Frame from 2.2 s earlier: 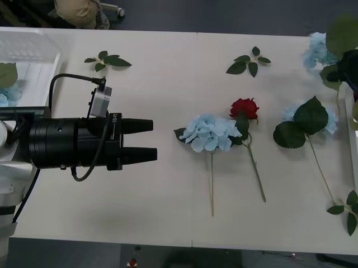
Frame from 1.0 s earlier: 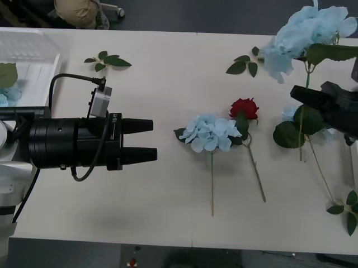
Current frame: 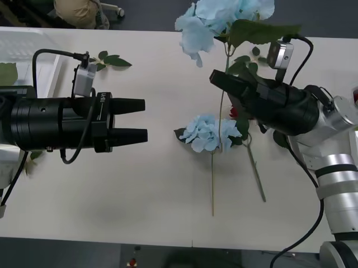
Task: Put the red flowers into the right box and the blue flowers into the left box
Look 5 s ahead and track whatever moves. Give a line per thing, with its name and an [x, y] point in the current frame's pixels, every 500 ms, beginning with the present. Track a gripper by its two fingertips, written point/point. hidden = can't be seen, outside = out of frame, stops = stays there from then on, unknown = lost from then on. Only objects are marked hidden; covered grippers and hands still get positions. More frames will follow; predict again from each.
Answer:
blue hydrangea flower: [230, 42] [219, 46] [214, 48] [214, 48] [215, 45] [180, 40] [84, 29] [17, 16] [2, 75] [10, 74] [16, 74]
robot's left gripper: [146, 133]/[145, 107] [180, 139]/[174, 122] [218, 144]/[208, 127] [221, 133]/[217, 127] [219, 128]/[219, 128] [186, 120]/[186, 119] [70, 98]/[70, 98] outside outside outside outside
robot's right gripper: [212, 74]/[211, 73] [199, 80]/[199, 80] [199, 80]/[199, 80] [199, 80]/[199, 79] [200, 77]/[200, 77] [202, 84]/[198, 71] [218, 95]/[217, 77] [264, 119]/[268, 119] [276, 121]/[295, 138] [296, 125]/[321, 140] [312, 134]/[339, 142]

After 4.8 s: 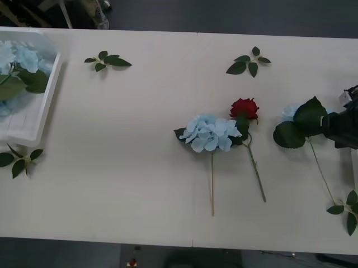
blue hydrangea flower: [306, 133] [306, 133] [306, 133] [307, 132] [300, 124] [299, 92] [277, 70] [236, 65] [212, 65] [207, 65] [202, 60]
robot's left gripper: outside outside [31, 85]/[14, 72] [99, 133]/[90, 118] [111, 153]/[107, 132] [121, 160]/[118, 138] [120, 154]/[117, 133] [151, 156]/[149, 140] [188, 135]/[181, 120] [205, 133]/[199, 121] [204, 125]/[204, 125]
robot's right gripper: [308, 134]/[334, 145] [313, 142]/[339, 146] [302, 157]/[326, 158] [313, 153]/[316, 153] [308, 152]/[308, 152] [306, 117]/[306, 117] [276, 100]/[276, 100] [218, 96]/[218, 96] [204, 95]/[204, 95] [199, 99]/[199, 99] [199, 98]/[199, 98]

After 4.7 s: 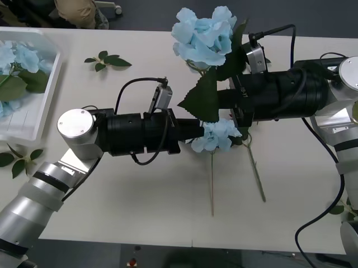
blue hydrangea flower: [206, 65] [199, 58] [192, 50] [122, 40] [12, 27] hidden hidden hidden [4, 81] stops
red rose: [247, 132] [247, 132] [247, 132] [247, 132] [247, 132] [247, 132] [246, 132] [245, 132] [244, 132] [280, 116] hidden
robot's left gripper: [203, 129]/[201, 124] [207, 124]/[207, 124] [207, 123]/[207, 123] [153, 116]/[153, 116] [50, 89]/[50, 89] outside outside outside outside [14, 59]/[8, 60] [70, 121]/[60, 104]
robot's right gripper: [199, 99]/[199, 99] [199, 100]/[199, 97] [200, 111]/[197, 83] [228, 125]/[219, 97] [252, 116]/[260, 120] [246, 119]/[270, 122] [235, 130]/[260, 131] [228, 126]/[249, 126] [240, 128]/[241, 128] [263, 116]/[264, 116] [357, 92]/[357, 92]

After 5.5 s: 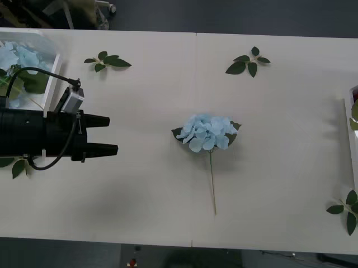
robot's left gripper: [117, 148]/[110, 123] [133, 140]/[128, 109] [133, 155]/[124, 128] [102, 150]/[95, 120] [116, 155]/[109, 125] stops
robot's right gripper: outside outside outside outside [331, 104]/[357, 102] [270, 138]/[297, 134] [225, 153]/[251, 154] [199, 153]/[224, 153] [200, 161]/[223, 161] [195, 160]/[215, 161] [204, 156]/[207, 156]

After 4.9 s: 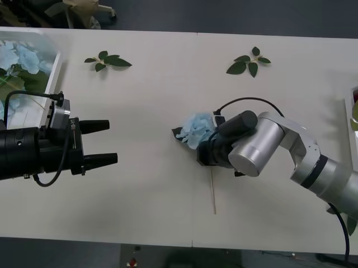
blue hydrangea flower: [207, 141] [214, 117] [221, 94] [207, 79] [178, 85] [167, 90] [162, 93] [159, 96] [159, 94] [142, 80] [126, 76]
robot's left gripper: [116, 155]/[109, 126] [116, 155]/[109, 126] [116, 155]/[109, 126] [116, 155]/[109, 126] [128, 162]/[126, 143] [160, 149]/[158, 137] [194, 134]/[189, 123] [206, 130]/[203, 127] [203, 125]/[203, 125] [203, 124]/[203, 124] [191, 122]/[190, 122]
robot's right gripper: [204, 157]/[209, 157] [204, 155]/[204, 155] [221, 116]/[221, 116] [210, 100]/[210, 100] [187, 101]/[187, 101] [179, 100]/[179, 100] [169, 110]/[169, 110] [167, 112]/[167, 111] [167, 107]/[167, 106] [168, 119]/[174, 92] [186, 111]/[195, 78]

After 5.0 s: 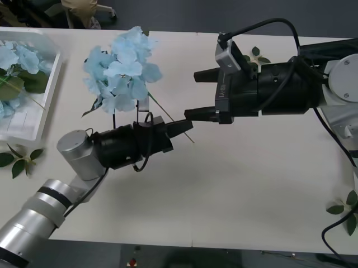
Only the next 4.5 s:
blue hydrangea flower: [126, 76] [42, 45] [7, 27] [5, 52] [3, 77] [7, 91] [16, 98] [21, 102] stops
robot's left gripper: [191, 122]/[190, 122] [106, 91]/[106, 91] [4, 69]/[4, 69] outside outside outside outside outside [27, 82]/[5, 65] [105, 125]/[94, 106]
robot's right gripper: [186, 111]/[195, 78] [222, 131]/[221, 97] [212, 137]/[211, 104] [208, 145]/[206, 112] [213, 146]/[212, 113] stops

